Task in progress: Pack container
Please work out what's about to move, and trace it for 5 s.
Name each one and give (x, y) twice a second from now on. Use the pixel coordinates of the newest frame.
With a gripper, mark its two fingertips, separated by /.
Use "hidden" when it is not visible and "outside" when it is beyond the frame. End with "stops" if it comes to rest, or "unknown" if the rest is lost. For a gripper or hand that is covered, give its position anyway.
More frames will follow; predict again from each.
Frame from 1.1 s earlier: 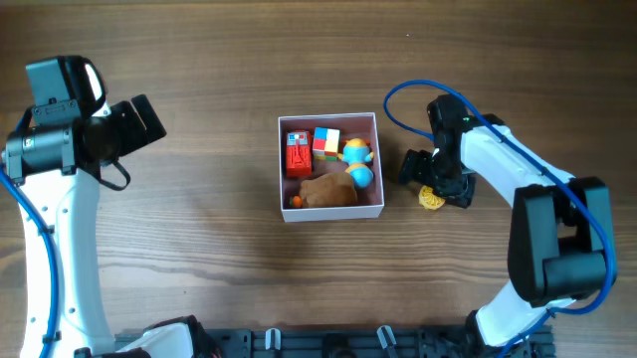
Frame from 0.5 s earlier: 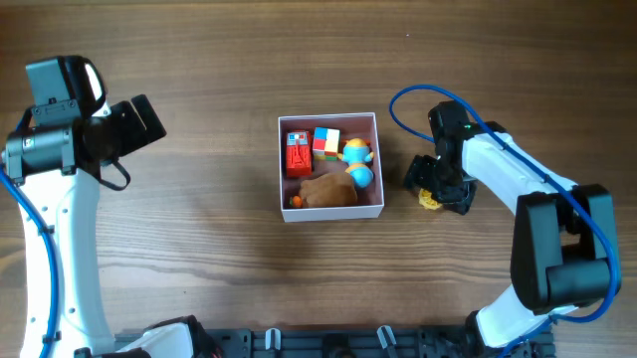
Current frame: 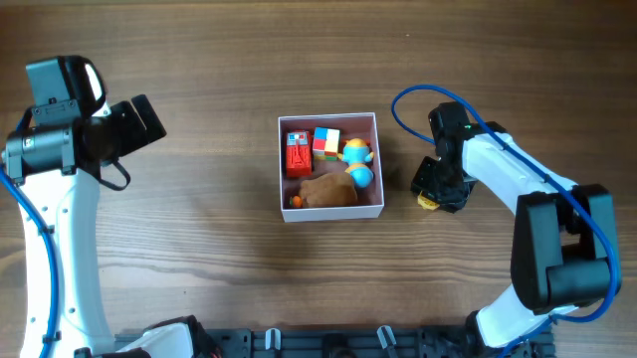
small yellow lattice ball: (429, 198) (429, 179) hidden hidden hidden (296, 188) stops
robot's left gripper: (100, 144)/(153, 120) (100, 144)/(153, 120) (100, 145)/(153, 121) (100, 145)/(153, 121) (100, 145)/(153, 121) (138, 96)/(193, 83) (132, 171)/(195, 166) (133, 203)/(196, 199) stops
robot's right gripper: (419, 196)/(438, 206) (419, 195)/(439, 204) (314, 158)/(334, 141) (296, 192)/(311, 175) (291, 193)/(315, 168) (453, 64)/(510, 71) (489, 174)/(548, 186) (493, 188)/(542, 209) (469, 199)/(525, 200) (447, 185)/(500, 176) (445, 187)/(496, 180)

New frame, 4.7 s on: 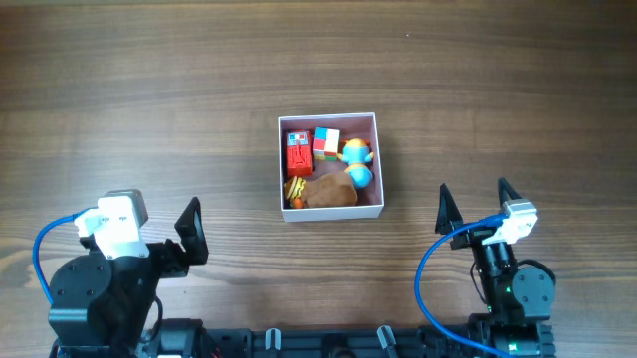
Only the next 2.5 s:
robot's left gripper: (134, 203)/(196, 200) (134, 203)/(196, 200) (138, 226)/(199, 224) (157, 182)/(212, 184) (173, 190)/(223, 192) (173, 190)/(223, 192)

